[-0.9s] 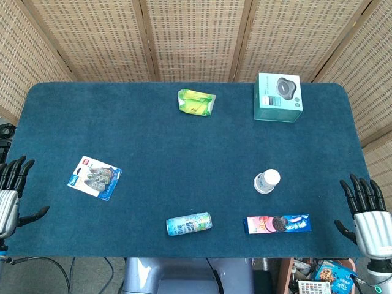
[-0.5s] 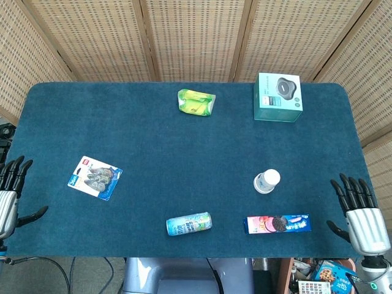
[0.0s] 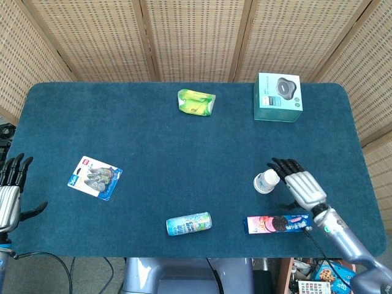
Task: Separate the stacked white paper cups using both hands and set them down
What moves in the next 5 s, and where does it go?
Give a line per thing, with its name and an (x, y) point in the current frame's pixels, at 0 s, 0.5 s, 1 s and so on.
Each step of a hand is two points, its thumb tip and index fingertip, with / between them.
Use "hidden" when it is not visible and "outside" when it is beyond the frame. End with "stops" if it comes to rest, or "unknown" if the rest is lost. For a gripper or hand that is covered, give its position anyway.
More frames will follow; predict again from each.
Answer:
white paper cup: (267, 181) (267, 181) (267, 181) (264, 181) (245, 176) (219, 163) (206, 156) (202, 156) (204, 157) (206, 157) (208, 158)
white paper cup: (266, 182) (266, 182) (266, 182) (263, 182) (243, 177) (216, 164) (203, 156) (199, 156) (201, 157) (204, 157) (205, 157)
left robot hand: (47, 203)/(32, 157) (46, 202)/(31, 157) (45, 200)/(30, 156) (46, 201)/(32, 156) (67, 179)/(63, 135) (111, 156)/(117, 117) (152, 150)/(162, 125) (176, 156)/(185, 137) (184, 157)/(192, 142) (188, 154)/(193, 144) (189, 155)/(194, 145)
right robot hand: (281, 206)/(268, 164) (269, 192)/(257, 162) (268, 191)/(258, 165) (265, 191)/(259, 170) (245, 184)/(244, 165) (219, 169)/(220, 151) (207, 159)/(211, 143) (203, 159)/(206, 144) (205, 160)/(208, 145) (208, 161)/(211, 146) (210, 161)/(213, 147)

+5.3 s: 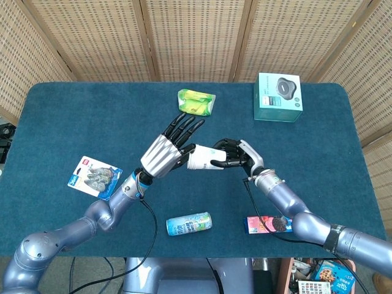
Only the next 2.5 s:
white paper cup: (208, 158) (219, 154) (233, 155) (246, 162) (258, 167) hidden
white paper cup: (205, 157) (192, 154) (157, 145) (127, 154) (118, 161) (126, 168)
left robot hand: (189, 155)/(195, 146) (178, 153)/(181, 143) (141, 143)/(143, 132) (118, 149)/(124, 137) (113, 153)/(123, 140) (110, 152)/(121, 124)
right robot hand: (211, 162)/(214, 147) (219, 159)/(222, 144) (233, 159)/(237, 144) (245, 168)/(247, 151) (259, 176)/(254, 158) (270, 180)/(257, 151)

